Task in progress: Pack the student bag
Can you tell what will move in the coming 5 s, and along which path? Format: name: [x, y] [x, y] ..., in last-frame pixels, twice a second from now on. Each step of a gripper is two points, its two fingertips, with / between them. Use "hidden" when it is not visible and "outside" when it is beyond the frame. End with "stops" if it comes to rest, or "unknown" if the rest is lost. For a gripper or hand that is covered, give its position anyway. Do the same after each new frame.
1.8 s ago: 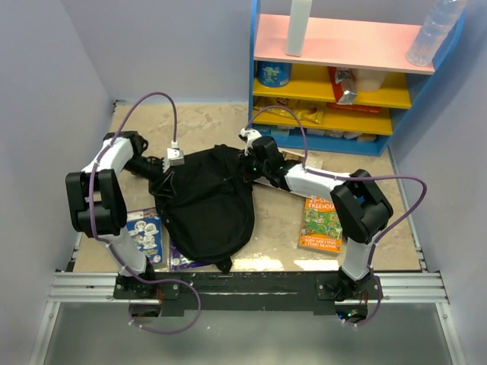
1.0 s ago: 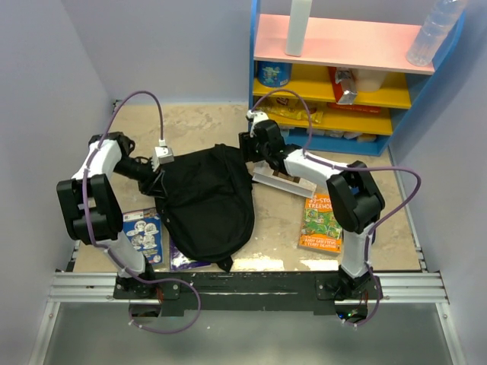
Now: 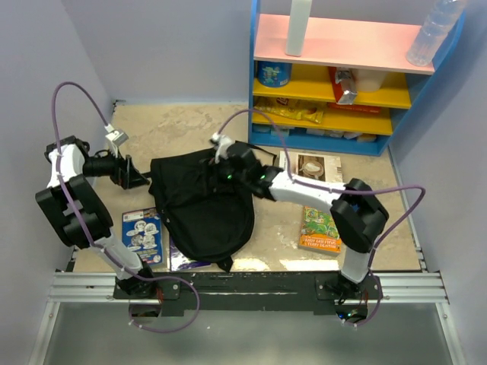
robot's left gripper: [139, 172]/[149, 181] [136, 172]/[150, 183] [148, 177]/[161, 188] [149, 179]/[162, 190] [156, 181]/[162, 187] [160, 184]/[164, 190] stops
robot's right gripper: [194, 187]/[209, 181] [172, 206]/[181, 201] [165, 209]/[174, 206] [158, 211]/[165, 208] [164, 216]/[172, 213] [164, 209]/[164, 209] [168, 213]/[174, 210] [174, 216]/[178, 214] [158, 194]/[164, 190] [182, 202]/[194, 195] [174, 217]/[182, 215]

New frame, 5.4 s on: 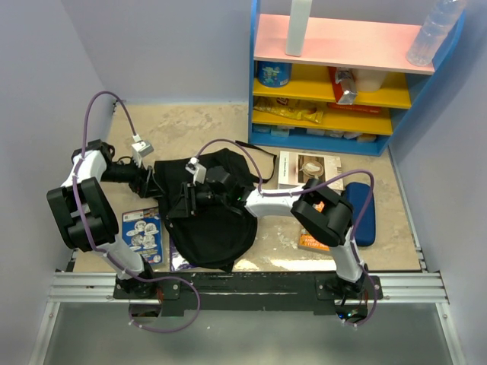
robot's left gripper: [157, 182]/[165, 193] [156, 182]/[165, 194] [155, 181]/[165, 193] [156, 183]/[165, 195] [161, 186]/[168, 201] [158, 183]/[165, 198] [138, 163]/[153, 180] [140, 168]/[158, 180] [154, 175]/[168, 187] stops
robot's right gripper: [169, 216]/[174, 215] [168, 218]/[172, 217] [168, 216]/[168, 216] [175, 215]/[175, 215] [174, 223]/[188, 217] [185, 220]/[202, 216] [210, 190]/[235, 186] [193, 195]/[211, 192] [178, 219]/[190, 219] [175, 218]/[180, 218] [175, 217]/[176, 218]

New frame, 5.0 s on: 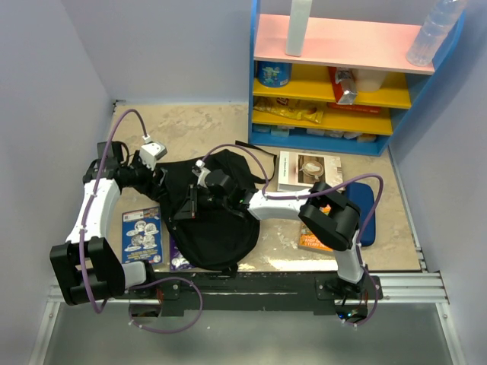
black backpack: [209, 208] [209, 208] [210, 208] [211, 208] [212, 208] [210, 205] [205, 197] [203, 192] stops
robot's left gripper: [152, 178]/[167, 190] [152, 179]/[169, 195] [159, 188]/[169, 210] [168, 201]/[167, 224] [177, 208]/[175, 221] [176, 215]/[176, 215] [166, 196]/[166, 196] [161, 180]/[163, 201] [195, 190]/[190, 218] [202, 219]/[201, 223] [199, 229]/[194, 241]
robot's right gripper: [175, 217]/[176, 218] [178, 218]/[178, 218] [180, 214]/[180, 214] [183, 213]/[183, 213] [184, 213]/[184, 213] [190, 215]/[190, 215] [200, 217]/[200, 217] [210, 223]/[210, 223] [208, 229]/[208, 229] [209, 228]/[209, 228] [211, 222]/[211, 222]

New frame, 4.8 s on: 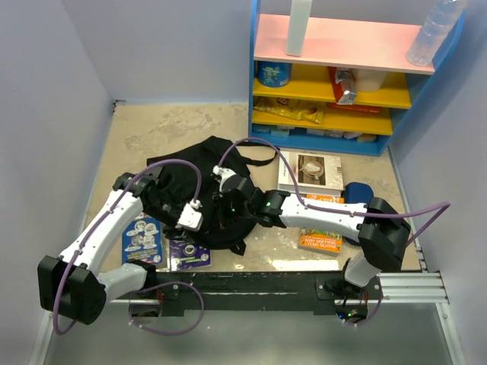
black backpack: [205, 192] [205, 192] [206, 192] [206, 192] [200, 186] [199, 185] [196, 187] [200, 192] [200, 192] [200, 192] [202, 196]
robot's left gripper: [201, 226]/[195, 241] [200, 227]/[196, 237] [201, 235]/[201, 235] [196, 229]/[196, 229] [192, 224]/[192, 224] [195, 215]/[190, 229] [234, 200]/[227, 224] [238, 218]/[235, 233] [230, 227]/[230, 233] [231, 232]/[231, 232] [230, 244]/[230, 244]
robot's right gripper: [211, 223]/[211, 223] [210, 222]/[210, 222] [210, 221]/[210, 221] [223, 212]/[223, 212] [245, 196]/[245, 196] [251, 183]/[251, 183] [243, 206]/[243, 206] [246, 199]/[246, 199] [248, 204]/[248, 204] [252, 203]/[252, 203] [255, 183]/[255, 183]

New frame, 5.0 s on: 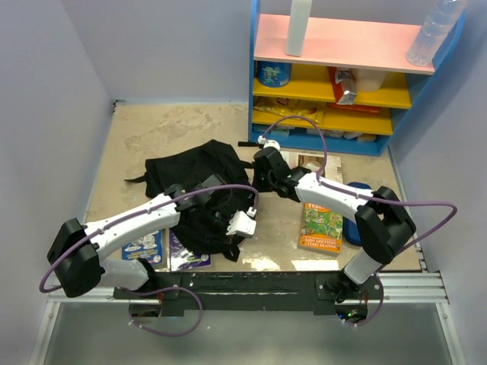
black backpack: [202, 196] [203, 197] [204, 199] [203, 200] [204, 200] [204, 200] [204, 196] [203, 191] [205, 188] [206, 185] [198, 172]
robot's left gripper: [230, 243]/[230, 243] [226, 251]/[226, 251] [229, 249]/[229, 249] [210, 175]/[210, 184] [195, 213]/[191, 225] [198, 208]/[195, 221] [211, 185]/[207, 212] [211, 188]/[212, 212] [209, 198]/[212, 210] [204, 180]/[204, 180] [196, 163]/[196, 163]
robot's right gripper: [255, 184]/[255, 184] [247, 176]/[247, 176] [241, 167]/[251, 166] [246, 174]/[269, 174] [238, 220]/[254, 218] [238, 226]/[246, 225] [221, 187]/[221, 187] [217, 174]/[217, 174] [219, 174]/[219, 174] [219, 173]/[230, 175] [217, 198]/[231, 197]

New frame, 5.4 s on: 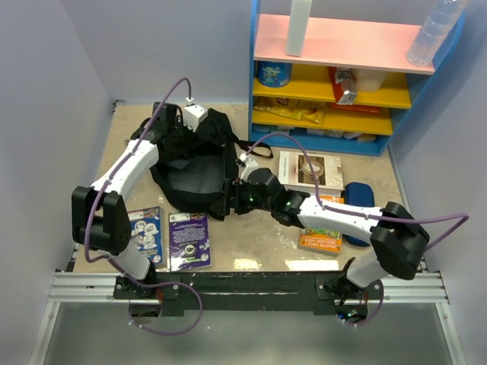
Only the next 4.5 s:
black backpack: [192, 162] [180, 160] [168, 157] [163, 155] [162, 155] [167, 157] [167, 157] [167, 159] [173, 165] [180, 172]
purple book: [189, 241] [185, 241] [182, 240] [181, 240] [180, 240] [180, 240] [182, 240] [187, 242] [201, 240] [218, 238]
blue book: [142, 237] [141, 238] [141, 238] [140, 237] [135, 237] [126, 238] stops
robot's left gripper: [189, 145]/[189, 145] [176, 135]/[176, 135] [162, 148]/[162, 148] [152, 145]/[152, 145] [156, 146]/[156, 146] [161, 147]/[161, 147] [159, 146]/[159, 146] [159, 146]/[159, 146] [160, 147]/[160, 147] [165, 158]/[165, 158]
robot's right gripper: [211, 208]/[226, 205] [198, 238]/[213, 232] [199, 234]/[200, 234] [197, 224]/[199, 223] [150, 240]/[154, 234] [147, 239]/[153, 231] [130, 231]/[135, 224] [156, 233]/[159, 230] [203, 218]/[208, 213] [219, 214]/[237, 205]

